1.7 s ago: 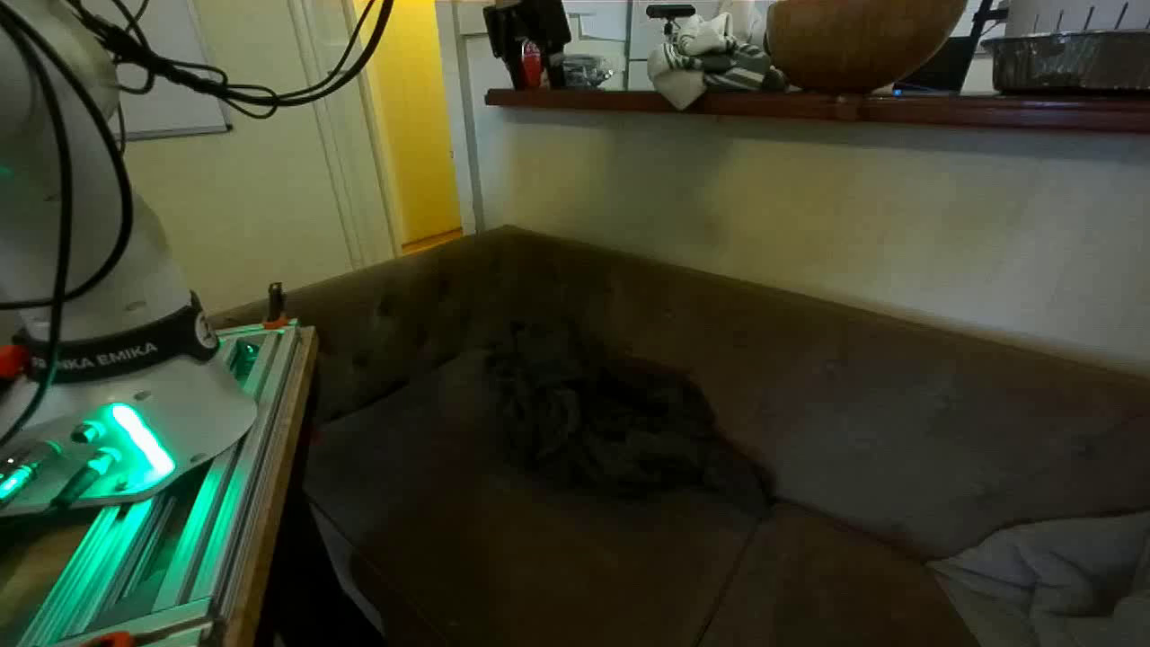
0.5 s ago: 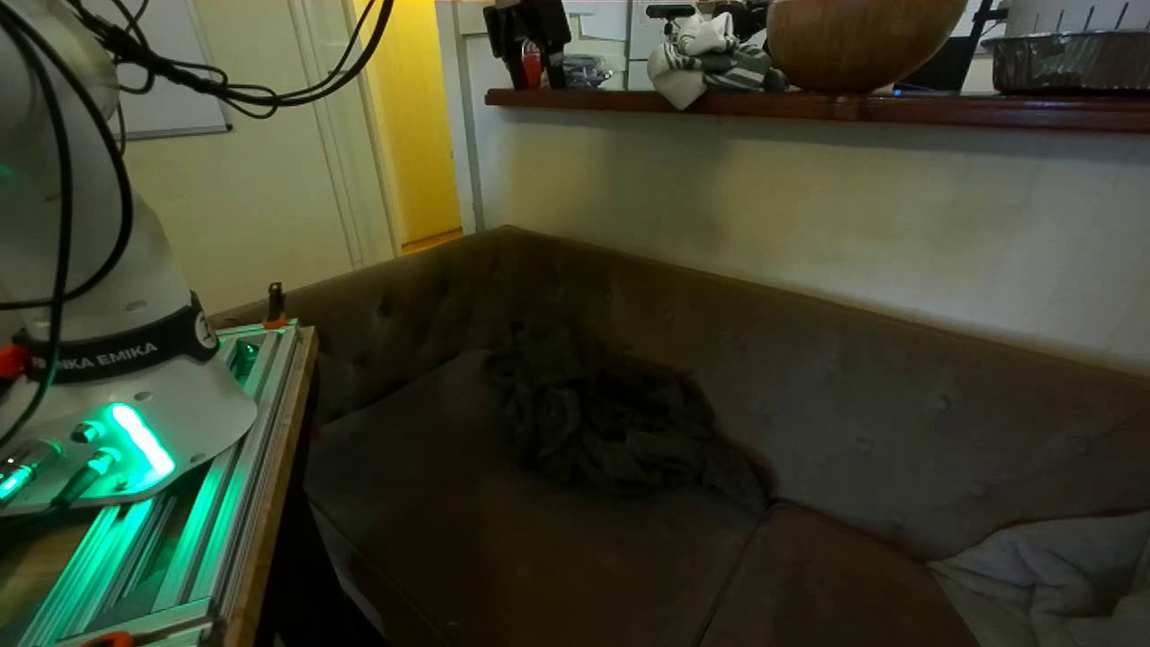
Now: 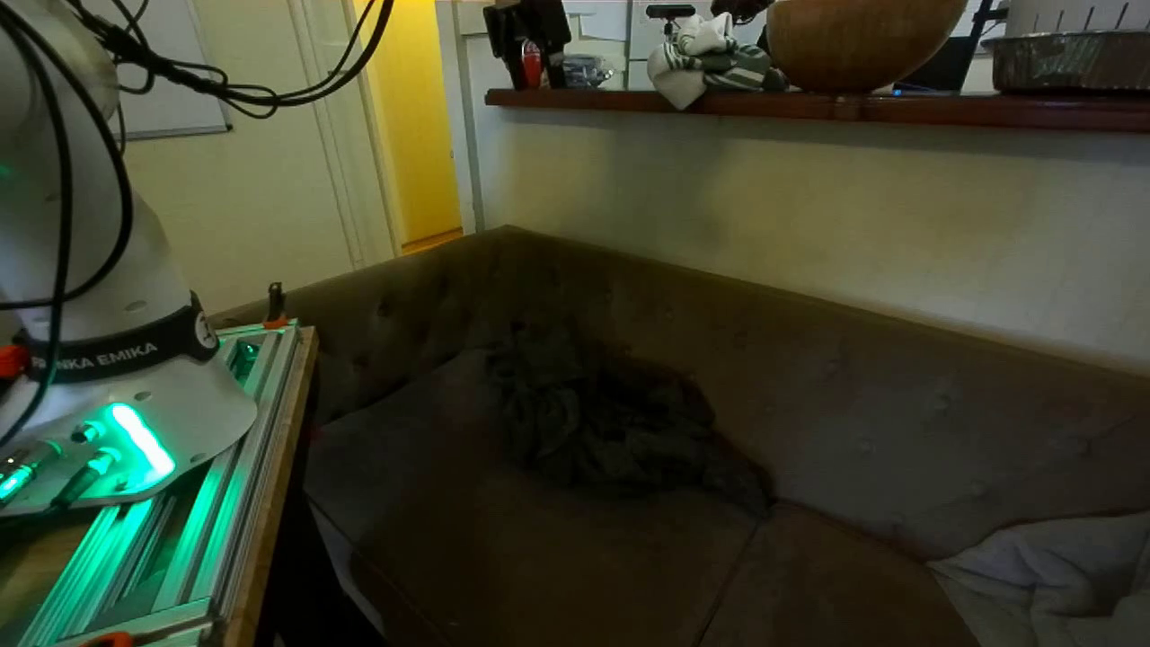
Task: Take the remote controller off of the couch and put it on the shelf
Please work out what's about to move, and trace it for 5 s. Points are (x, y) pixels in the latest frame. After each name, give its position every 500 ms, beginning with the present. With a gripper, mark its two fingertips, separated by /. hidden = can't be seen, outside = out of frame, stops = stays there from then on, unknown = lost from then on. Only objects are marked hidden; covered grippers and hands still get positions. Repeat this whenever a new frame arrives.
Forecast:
gripper: (560, 87)/(526, 90) (564, 94)/(535, 95) (571, 186)/(553, 173) (582, 275)/(572, 253) (612, 332)/(619, 309) (614, 340)/(624, 318) (615, 372)/(638, 350) (623, 398)/(648, 381) (626, 399)/(650, 386) (625, 394)/(648, 380) (611, 397)/(636, 383)

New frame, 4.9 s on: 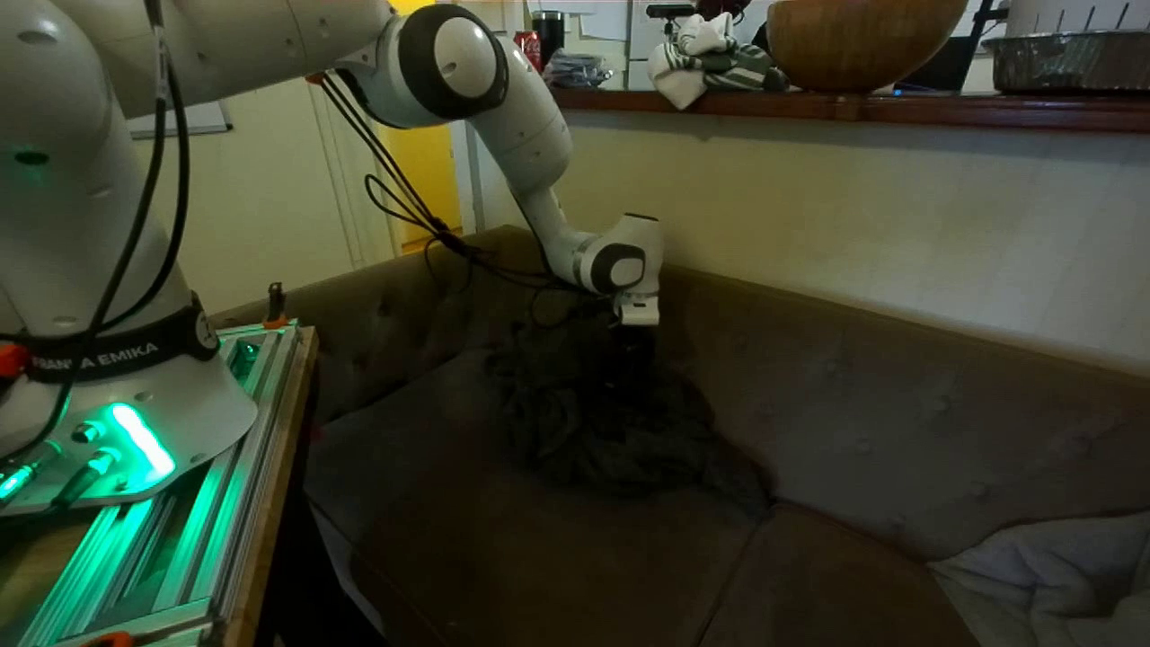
black remote controller: (625, 406) (625, 406) (626, 406) (630, 403) (629, 387) (626, 362) (624, 332) (639, 260) (604, 215) (596, 211) (618, 196)
gripper: (615, 396)/(639, 382) (600, 401)/(627, 386) (612, 407)/(642, 392) (628, 404)/(643, 396) (624, 387)/(634, 381) (621, 365)/(632, 358) (614, 340)/(626, 332) (626, 263)/(637, 252) (582, 218)/(592, 202) (575, 222)/(586, 206) (604, 208)/(614, 190)

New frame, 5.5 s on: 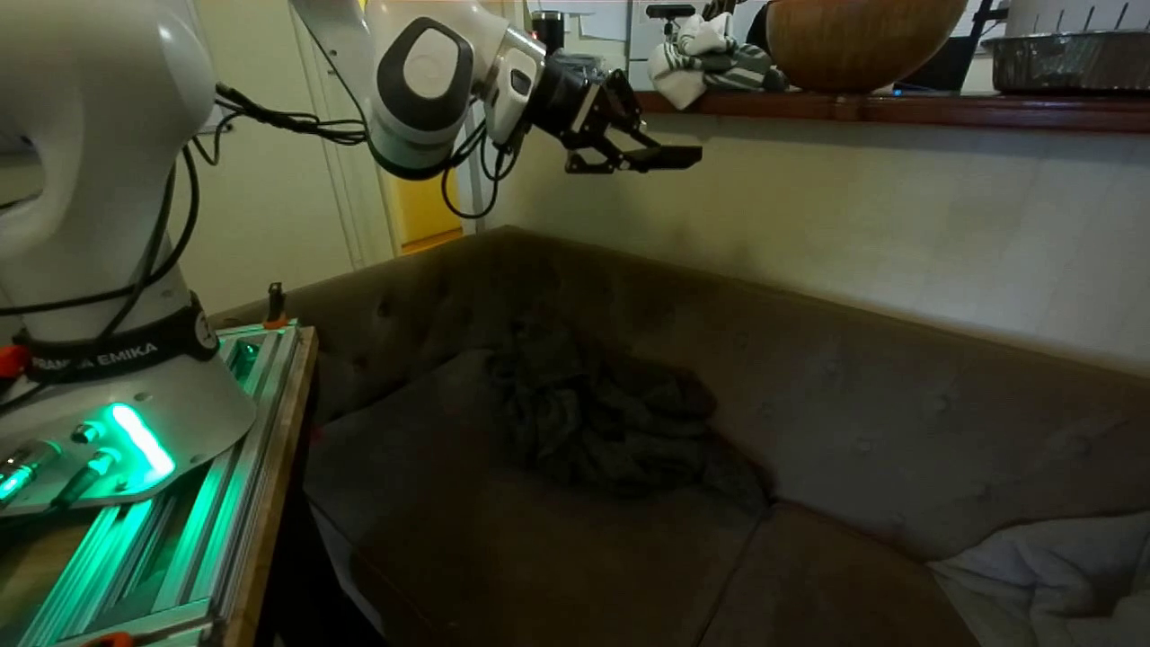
black remote controller: (663, 158) (669, 86) (674, 43) (679, 9) hidden hidden hidden hidden hidden hidden hidden
gripper: (644, 169)/(653, 150) (645, 98)/(649, 77) (652, 87)/(655, 66) (658, 24)/(660, 2) outside outside outside outside outside outside (666, 2)/outside

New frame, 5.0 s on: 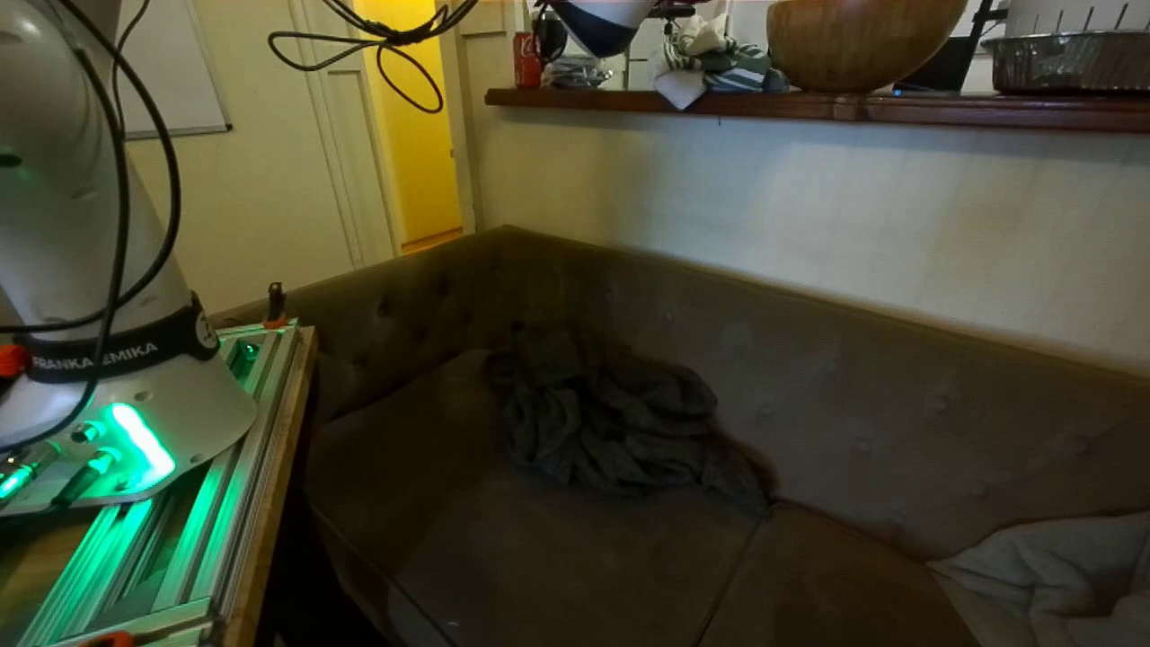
gripper: (666, 2)/outside (661, 28)/(665, 11) (648, 53)/(650, 37) (644, 31)/(644, 15) (640, 34)/(639, 18) (650, 62)/(649, 47) (659, 60)/(659, 45) (652, 73)/(651, 59) (644, 79)/(645, 56) (639, 70)/(640, 27) (627, 21)/outside

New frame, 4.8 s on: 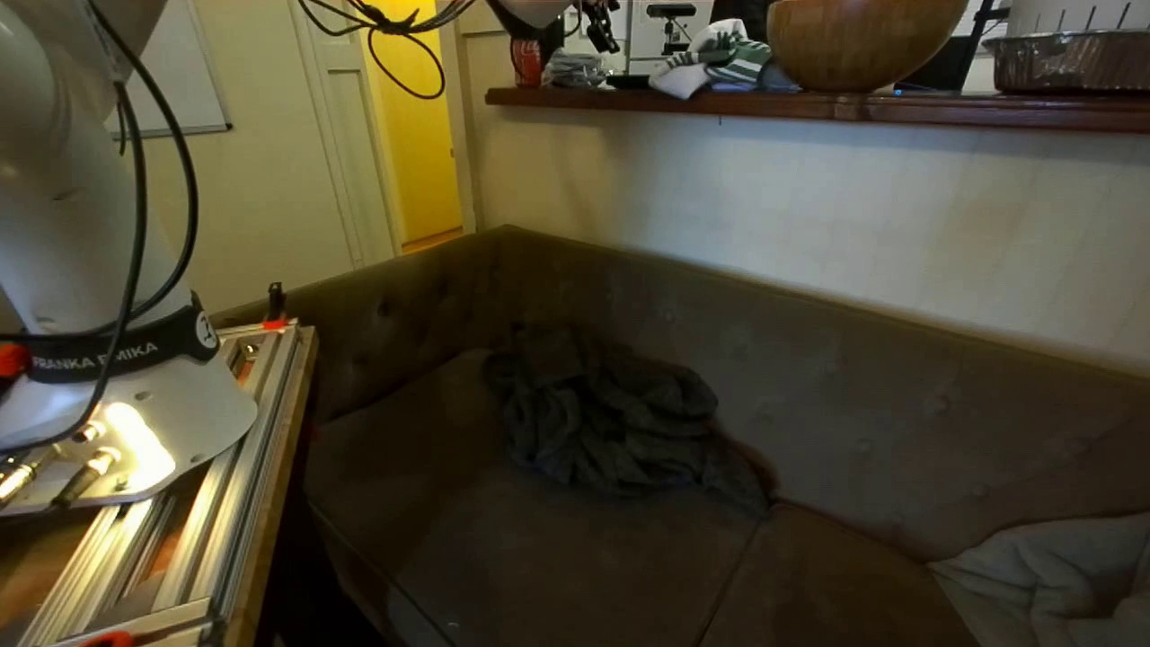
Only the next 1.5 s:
gripper: (615, 50)/(615, 10) outside (620, 17)/outside (617, 24)/outside

